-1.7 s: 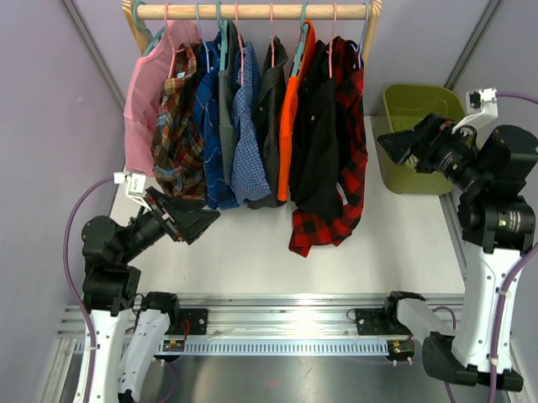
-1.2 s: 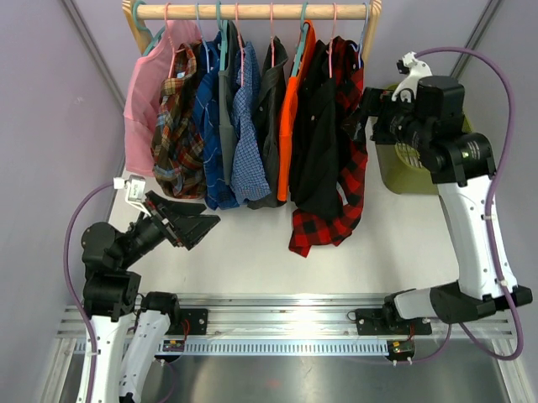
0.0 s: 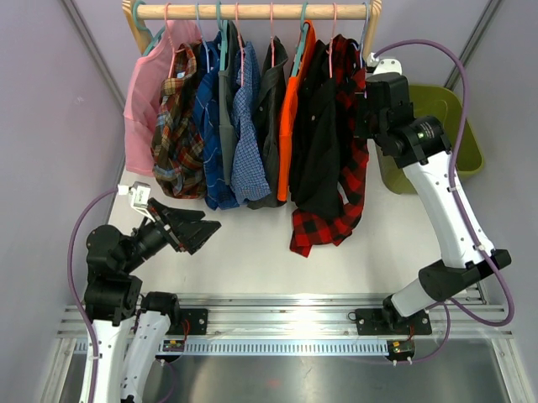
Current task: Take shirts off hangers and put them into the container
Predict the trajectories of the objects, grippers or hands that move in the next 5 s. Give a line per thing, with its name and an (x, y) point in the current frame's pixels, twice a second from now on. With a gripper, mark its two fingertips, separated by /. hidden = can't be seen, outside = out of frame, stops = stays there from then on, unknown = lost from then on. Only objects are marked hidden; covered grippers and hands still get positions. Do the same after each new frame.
red and black plaid shirt: (340, 160) (346, 151) (353, 146) (372, 157) (373, 198) (360, 208) (363, 223) (364, 234) (361, 237) (358, 240) (357, 238)
light blue wire hanger: (359, 65) (362, 61) (367, 60) (391, 88) (374, 159) (350, 180) (344, 188) (340, 195) (338, 199) (335, 203) (321, 200)
black button shirt: (315, 139) (313, 140) (311, 141) (312, 141) (313, 139) (309, 122) (310, 118) stops
pink wire hanger: (327, 74) (325, 71) (323, 69) (324, 69) (324, 69) (316, 69) stops
robot's left gripper: (204, 212)/(219, 221) (204, 212)/(219, 221) (204, 212)/(219, 221) (204, 212)/(219, 220) (200, 190)/(210, 205) (283, 194)/(294, 218) (321, 183)/(353, 205) (316, 162)/(358, 187) (318, 149)/(357, 167) (346, 150)/(363, 156) (348, 161)/(350, 161)
robot's right gripper: (363, 122)/(363, 122) (366, 105)/(366, 105) (376, 87)/(376, 87) (405, 123)/(405, 123) (400, 194)/(400, 194) (390, 223)/(390, 223) (390, 240)/(390, 240) (389, 241)/(389, 241) (387, 244)/(387, 244) stops

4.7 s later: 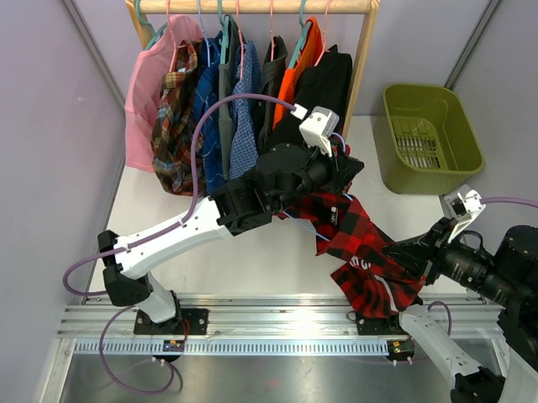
red and black plaid shirt: (357, 241) (353, 230) (346, 217) (342, 219) (334, 228) (361, 252) (349, 250) (347, 253) stops
light blue wire hanger: (335, 204) (307, 190) (275, 171) (257, 173) (225, 190) (183, 208) (199, 219) (237, 241) (275, 255) (298, 254) (310, 252)
black button shirt: (311, 116) (310, 117) (309, 119) (308, 119) (309, 121) (314, 131) (318, 136) stops
robot's left gripper: (360, 162)/(362, 162) (332, 143)/(334, 144) (311, 113)/(313, 114) (279, 122)/(281, 123) (243, 131)/(246, 132) (152, 130)/(152, 130) (198, 147)/(199, 147) (260, 178)/(260, 178) (304, 209)/(304, 209) (338, 202)/(338, 202) (353, 203)/(353, 203)
robot's right gripper: (384, 245)/(384, 245) (373, 250)/(396, 232) (385, 239)/(385, 239) (424, 220)/(424, 220) (429, 204)/(429, 204) (438, 204)/(438, 204) (375, 206)/(375, 206) (351, 211)/(378, 210) (365, 222)/(390, 208) (354, 239)/(372, 223) (347, 247)/(362, 236)

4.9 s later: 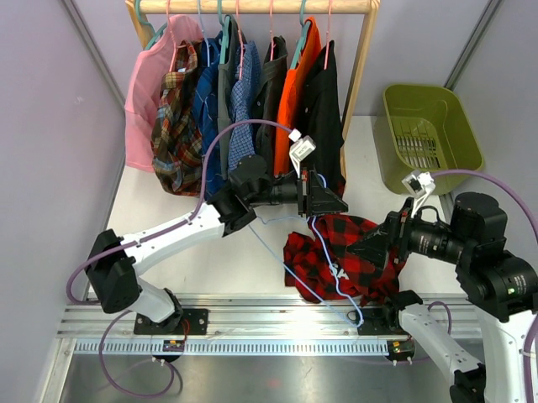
light blue wire hanger: (308, 254) (317, 249) (326, 245) (337, 242) (362, 227) (390, 209) (399, 180) (379, 136) (363, 106) (357, 81) (342, 73)
robot's left gripper: (348, 207)/(348, 207) (362, 200)/(362, 200) (366, 197)/(366, 197) (379, 194)/(379, 194) (349, 167)/(366, 186) (230, 168)/(244, 195) (226, 194)/(242, 215) (226, 199)/(243, 217) (226, 199)/(243, 217) (216, 206)/(233, 223) (209, 212)/(225, 228)
robot's right gripper: (348, 246)/(364, 233) (346, 248)/(359, 238) (345, 238)/(359, 233) (353, 235)/(353, 235) (373, 227)/(373, 227) (418, 211)/(418, 211) (433, 205)/(433, 205) (393, 130)/(393, 130) (367, 103)/(367, 103) (359, 81)/(359, 81) (342, 77)/(342, 77)

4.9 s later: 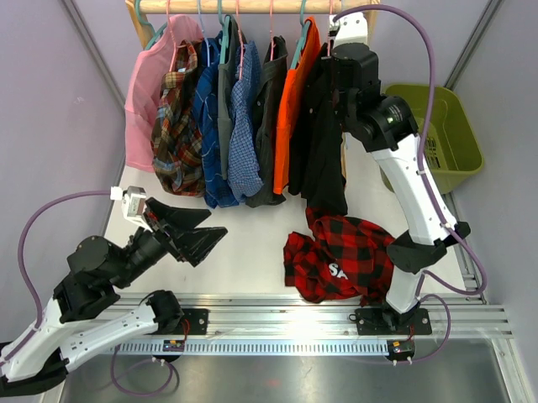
red and black plaid shirt: (345, 254) (345, 254) (345, 254) (345, 254) (345, 254) (345, 254) (345, 254) (345, 254) (345, 254) (340, 259) (329, 265)
light blue wire hanger: (340, 71) (353, 88) (356, 88) (346, 72) (341, 69) (352, 66) stops
robot's left gripper: (210, 211)/(226, 227) (209, 216)/(224, 231) (213, 219)/(228, 233) (212, 219)/(227, 233) (207, 219)/(223, 233) (205, 219)/(221, 232) (206, 218)/(222, 232) (208, 218)/(224, 232) (220, 219)/(237, 231) stops
robot's right gripper: (343, 75)/(343, 75) (355, 91)/(355, 91) (359, 96)/(359, 96) (348, 78)/(348, 78) (341, 73)/(341, 73) (360, 67)/(360, 67) (350, 74)/(350, 74) (347, 92)/(383, 92) (368, 189)/(401, 195) (341, 238)/(370, 248) (311, 261)/(339, 266)

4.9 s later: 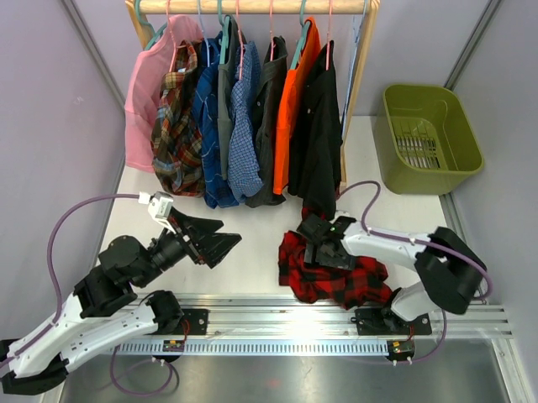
red and black plaid shirt: (331, 266) (315, 260) (319, 258) (351, 217) (396, 158) (441, 100) (467, 73) (464, 83) (422, 129) (420, 137) (420, 138)
robot's left gripper: (223, 222)/(240, 235) (216, 226)/(232, 238) (216, 227)/(233, 238) (223, 226)/(240, 238) (220, 226)/(236, 238) (211, 227)/(227, 239) (210, 227)/(226, 239) (214, 226)/(232, 237) (215, 226)/(233, 236) (212, 226)/(229, 236) (210, 228)/(226, 238)
robot's right gripper: (315, 263)/(343, 268) (309, 253)/(311, 254) (319, 254)/(322, 256) (360, 197)/(364, 201) (438, 138)/(442, 143) (471, 69)/(476, 75) (496, 42)/(500, 48) (475, 59)/(478, 64) (422, 112)/(426, 115) (414, 136)/(418, 140) (404, 129)/(422, 146)

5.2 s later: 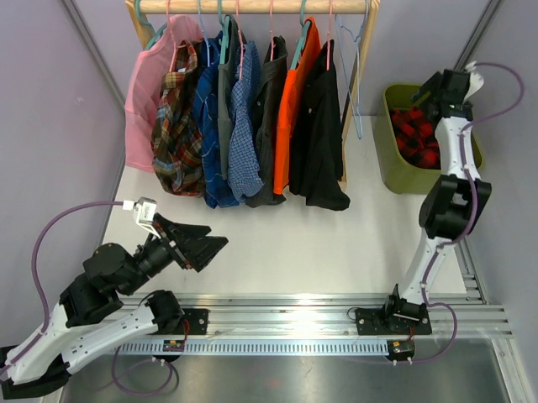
black button shirt: (319, 137) (319, 137) (319, 137) (319, 137) (319, 137) (319, 137) (324, 133) (328, 121) (342, 152) (350, 208) (346, 223)
pink wire hanger: (324, 69) (324, 69) (324, 69) (324, 69) (324, 69) (325, 69) (333, 66) (347, 56) (359, 100) (357, 160) (346, 193)
robot's left gripper: (210, 228)/(226, 237) (212, 226)/(228, 237) (211, 224)/(228, 236) (212, 224)/(229, 236) (203, 226)/(218, 239) (197, 230)/(210, 243) (197, 231)/(210, 244) (198, 232)/(212, 244) (209, 227)/(226, 239) (231, 214)/(251, 226) (277, 188)/(300, 201)
robot's right gripper: (416, 100)/(436, 119) (422, 66)/(453, 83) (376, 121)/(406, 123) (311, 128)/(345, 123) (308, 110)/(345, 108) (329, 109)/(331, 109) (340, 105)/(340, 105) (358, 80)/(358, 80) (399, 120)/(399, 120) (381, 198)/(381, 198) (373, 225)/(373, 225)

